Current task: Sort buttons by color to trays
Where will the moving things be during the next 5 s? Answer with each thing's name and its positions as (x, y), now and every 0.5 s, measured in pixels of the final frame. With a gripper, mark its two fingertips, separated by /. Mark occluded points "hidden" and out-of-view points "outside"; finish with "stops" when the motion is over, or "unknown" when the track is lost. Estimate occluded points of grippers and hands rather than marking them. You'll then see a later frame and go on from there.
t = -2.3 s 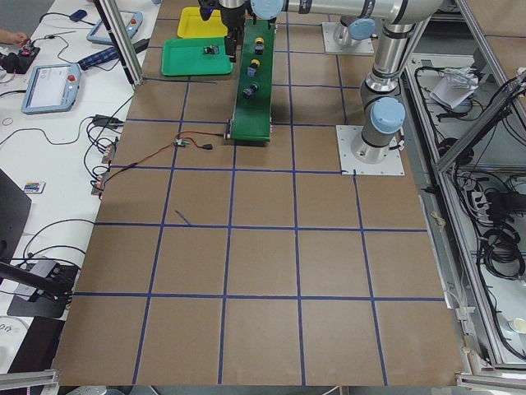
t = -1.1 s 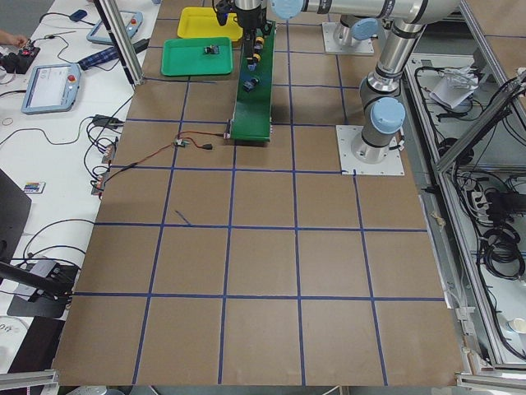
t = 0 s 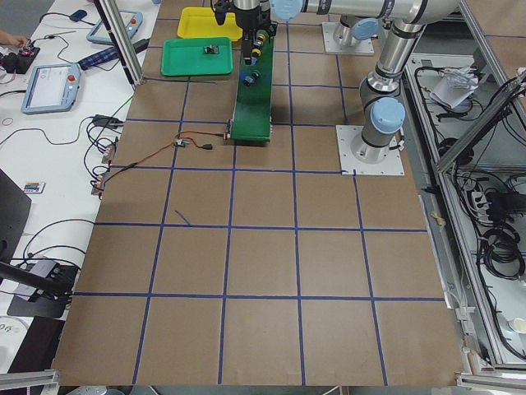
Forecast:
yellow push button: (261, 38) hidden hidden hidden (215, 28) stops
yellow push button: (254, 57) (254, 54) (255, 52) (255, 50) (255, 47) (255, 45) (256, 43) (256, 40) (256, 38) (255, 36) (246, 34)
green push button: (251, 78) (251, 76) (252, 73) (252, 71) (253, 69) (253, 66) (253, 63) (254, 61) (254, 58) (254, 56) (254, 54)
robot's right gripper: (270, 42)/(256, 41) (264, 40)/(258, 39) (242, 25)/(237, 24) (222, 20)/(216, 19) (223, 17)/(212, 14) (244, 19)/(228, 16) (266, 25)/(249, 22) (268, 31)/(251, 29) (265, 36)/(249, 33) (261, 37)/(253, 36) (249, 29)/(243, 28)

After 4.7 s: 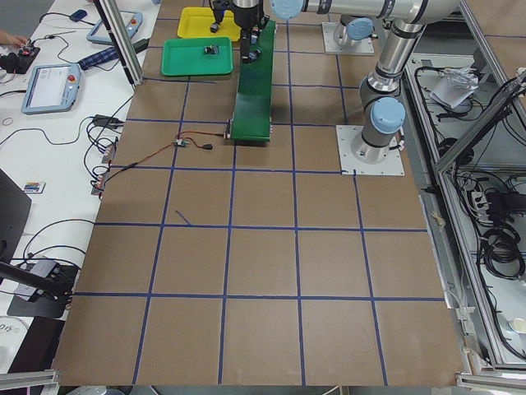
yellow push button: (255, 35) (241, 33) (227, 31) (221, 30) stops
green push button: (254, 55) (254, 53) (255, 50) (255, 48) (255, 46) (255, 44) hidden hidden hidden hidden (204, 64)
robot's right gripper: (259, 36)/(253, 35) (240, 25)/(234, 24) (227, 23)/(222, 22) (236, 21)/(221, 17) (257, 29)/(243, 24) (264, 39)/(249, 33) (261, 46)/(249, 40) (255, 42)/(248, 39) (227, 38)/(220, 34) (210, 44)/(200, 38) (224, 24)/(208, 16)

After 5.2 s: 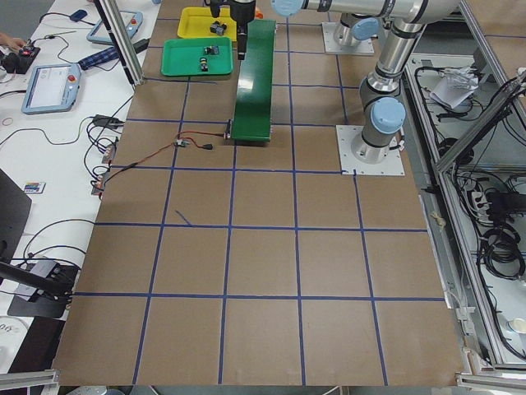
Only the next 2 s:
robot's left gripper: (241, 60)/(240, 43) (244, 59)/(244, 42) (249, 62)/(248, 45) (250, 61)/(250, 44) (254, 63)/(253, 46)
robot's right gripper: (237, 9)/(222, 2) outside outside stops

